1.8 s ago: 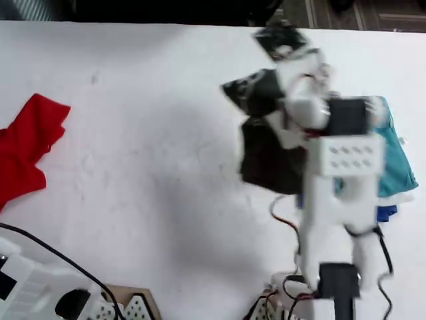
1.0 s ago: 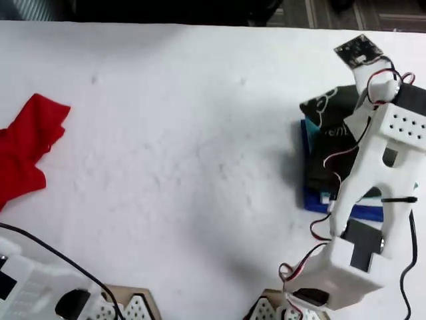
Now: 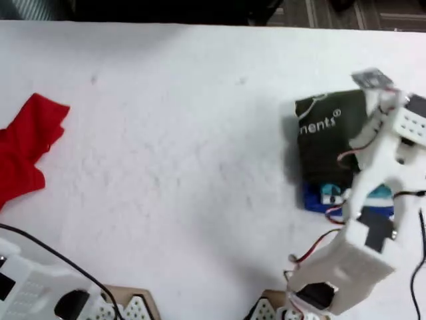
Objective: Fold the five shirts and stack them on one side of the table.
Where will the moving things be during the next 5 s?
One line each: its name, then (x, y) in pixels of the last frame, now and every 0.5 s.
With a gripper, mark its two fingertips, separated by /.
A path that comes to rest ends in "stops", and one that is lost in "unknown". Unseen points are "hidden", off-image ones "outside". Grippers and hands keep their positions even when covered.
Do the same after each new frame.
red shirt: (25, 149) (25, 149) (25, 149) (25, 149) (25, 148) (50, 129) (97, 137) (109, 156) (131, 164) (149, 168) (152, 169)
left gripper: outside outside (15, 171)/(1, 153) (25, 164)/(9, 149) (28, 129)/(16, 123) (50, 70)/(43, 69) (85, 74)/(78, 71) (142, 112)/(135, 107) (199, 122)/(174, 104) (153, 142)/(116, 119) (68, 171)/(31, 158)
right gripper: (361, 159)/(379, 162) (367, 133)/(388, 136) (345, 151)/(369, 151) (325, 172)/(352, 168) (323, 173)/(350, 168) (322, 174)/(348, 168) (322, 175)/(347, 168) (322, 175)/(348, 168) (338, 183)/(365, 180) (329, 180)/(356, 176) (275, 180)/(297, 172)

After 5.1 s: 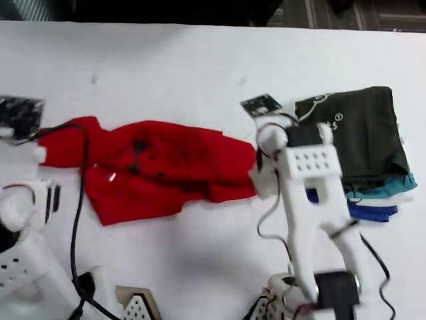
red shirt: (152, 169) (152, 169) (151, 168) (147, 167) (146, 167) (145, 166) (141, 163) (136, 144) (163, 115) (143, 105) (146, 131)
left gripper: (50, 177)/(13, 167) (45, 184)/(9, 178) (41, 183)/(7, 178) (68, 197)/(36, 184) (110, 223)/(87, 197) (115, 223)/(94, 200) (112, 209)/(101, 197) (94, 162)/(88, 157) (15, 101)/(8, 97) outside outside
right gripper: (262, 180)/(284, 172) (249, 184)/(271, 177) (250, 185)/(259, 182) (244, 168)/(251, 166) (242, 155)/(249, 153) (242, 153)/(249, 151) (244, 141)/(250, 138) (247, 113)/(254, 110) (268, 73)/(277, 69) (284, 51)/(295, 46) (294, 95)/(306, 89)

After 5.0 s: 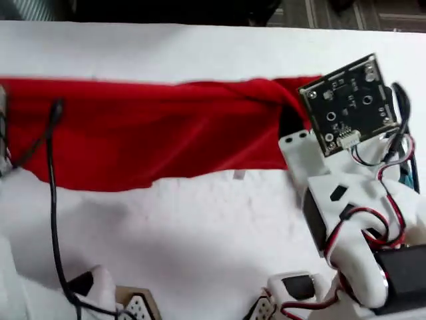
red shirt: (146, 131) (137, 128) (129, 125) (120, 120) (117, 113) (130, 118) (140, 121) (140, 121) (140, 121) (140, 120) (136, 124)
left gripper: outside outside outside (28, 68)/(13, 60) (36, 75)/(16, 64) (63, 124)/(39, 108) (85, 166)/(58, 146) (87, 179)/(63, 159) (87, 188)/(68, 172) (81, 182)/(74, 178) (75, 181)/(69, 177)
right gripper: (294, 95)/(306, 89) (270, 84)/(280, 79) (245, 73)/(255, 68) (228, 65)/(241, 60) (224, 70)/(246, 61) (230, 101)/(254, 91) (236, 127)/(262, 117) (247, 136)/(272, 126) (257, 142)/(281, 133) (258, 141)/(283, 131) (254, 149)/(279, 139)

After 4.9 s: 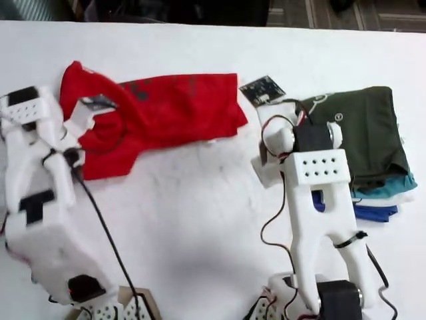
red shirt: (140, 119) (119, 145) (103, 165) (103, 165) (104, 165) (106, 165) (106, 166) (106, 166) (106, 165) (112, 140) (116, 112)
left gripper: (79, 175)/(73, 171) (61, 206)/(54, 201) (47, 230)/(40, 226) (46, 229)/(39, 225) (50, 230)/(43, 226) (51, 230)/(45, 226) (53, 230)/(46, 226) (53, 229)/(47, 225) (52, 228)/(46, 224) outside outside
right gripper: (260, 148)/(286, 139) (228, 154)/(252, 143) (196, 157)/(217, 145) (184, 153)/(203, 141) (172, 116)/(192, 104) (186, 117)/(206, 105) (191, 141)/(206, 133) (194, 151)/(204, 146) (196, 151)/(202, 147) (208, 106)/(215, 102) (225, 63)/(234, 57)

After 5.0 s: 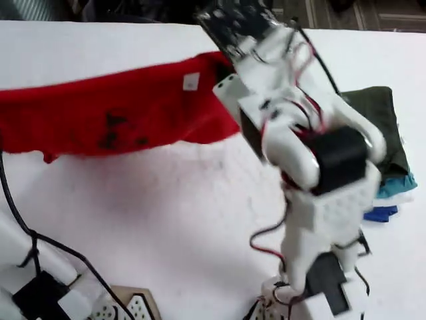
red shirt: (116, 112) (133, 120) (136, 153) (131, 175) (129, 191) (140, 183) (135, 169) (133, 167) (134, 184) (134, 195) (135, 197)
left gripper: outside outside outside outside outside (40, 93)/(32, 90) (46, 86)/(38, 82) (50, 99)/(43, 95) (53, 152)/(47, 147) (62, 222)/(55, 218) (62, 246)/(55, 241)
right gripper: (225, 63)/(234, 57) (274, 51)/(289, 43) (293, 95)/(311, 86) (277, 116)/(292, 109) (257, 128)/(268, 122) (217, 104)/(226, 100) (215, 86)/(223, 82) (217, 88)/(225, 85) (226, 128)/(233, 126) (241, 173)/(248, 171) (246, 187)/(253, 185)

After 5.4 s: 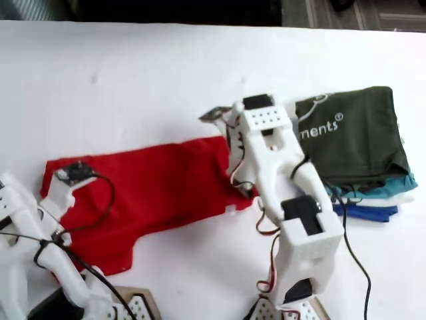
left gripper: (63, 247)/(56, 242) (52, 254)/(37, 243) (41, 245)/(19, 229) (50, 212)/(25, 197) (66, 189)/(42, 177) (47, 182)/(25, 171) (48, 179)/(27, 168) (48, 173)/(28, 164) outside outside outside
right gripper: (247, 193)/(254, 191) (246, 194)/(258, 189) (240, 177)/(257, 171) (227, 147)/(246, 138) (215, 134)/(234, 126) (207, 122)/(226, 113) (205, 135)/(224, 125) (213, 158)/(232, 148) (200, 167)/(217, 154) (143, 213)/(149, 193) (107, 255)/(113, 234)

